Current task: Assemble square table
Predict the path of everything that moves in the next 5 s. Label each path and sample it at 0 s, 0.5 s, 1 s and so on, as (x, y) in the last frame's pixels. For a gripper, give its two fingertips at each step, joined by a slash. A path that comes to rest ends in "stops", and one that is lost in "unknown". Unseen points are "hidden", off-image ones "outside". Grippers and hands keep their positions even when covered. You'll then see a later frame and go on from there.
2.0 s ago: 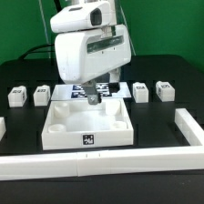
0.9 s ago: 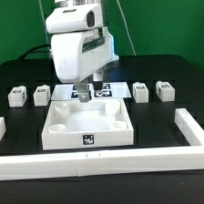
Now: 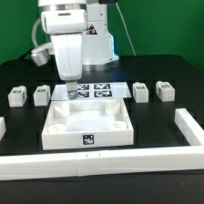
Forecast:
white square tabletop: (88, 123) (88, 123) (87, 123) (86, 123) (85, 124) (100, 127) (139, 132) (147, 132) stops
gripper: (71, 98)/(69, 90) (94, 110)/(95, 100) (87, 116)/(88, 105) (86, 113)/(87, 108) (86, 111)/(86, 110) (92, 111)/(92, 110) (128, 119)/(128, 118) (135, 119)/(135, 118) (136, 124)/(133, 113) (137, 126)/(132, 112) (138, 116)/(137, 103)

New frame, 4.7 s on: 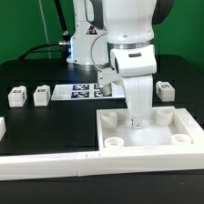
gripper: (137, 126)/(132, 112) (142, 105)/(144, 94) (163, 85)/(178, 77) (163, 87)/(187, 80) (162, 87)/(189, 84) (157, 87)/(183, 85) (157, 85)/(183, 83) (159, 85)/(185, 83) (158, 89)/(183, 88) (157, 91)/(178, 90) (162, 91)/(173, 90)

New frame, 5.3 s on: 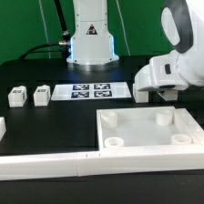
white table leg with tags: (167, 90) (165, 63) (167, 60) (172, 60) (177, 59) (182, 58) (182, 62) (184, 91) (184, 107) (184, 115) (184, 118)
gripper: (162, 91)/(173, 90) (159, 65)/(171, 63) (161, 60)/(173, 59) (148, 39)/(163, 37) (151, 44)/(166, 42) (171, 52)/(189, 49) (171, 59)/(188, 56) (173, 86)/(190, 83) (174, 103)/(191, 100) (175, 112)/(191, 108) (175, 114)/(192, 111)

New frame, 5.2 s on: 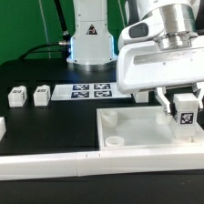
gripper: (175, 114)/(193, 111) (166, 115)/(199, 111) (163, 115)/(202, 111) (158, 105)/(198, 100) (161, 113)/(201, 107) (164, 116)/outside (174, 113)/(193, 113) (174, 112)/(192, 115) (176, 111)/(184, 118) (169, 108)/(200, 119) (164, 110)/outside

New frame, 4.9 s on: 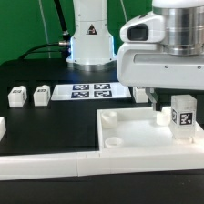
gripper: (163, 110)/(202, 114) (171, 110)/outside (178, 109)/(197, 112) (178, 109)/(190, 115) (178, 107)/(191, 118) (173, 107)/outside (167, 112)/outside (174, 112)/(193, 113) (177, 110)/(188, 116) (180, 108)/(189, 117) (172, 108)/outside

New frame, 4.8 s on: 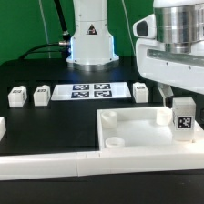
gripper: (174, 107)/(202, 118) (167, 111)/outside (172, 114)/outside (176, 114)/(192, 118) (179, 113)/(183, 119) (174, 112)/(194, 119) (161, 115)/(198, 118) (168, 118)/(197, 117) (173, 117)/(190, 119) (180, 112)/(185, 119) (178, 112)/(188, 122)

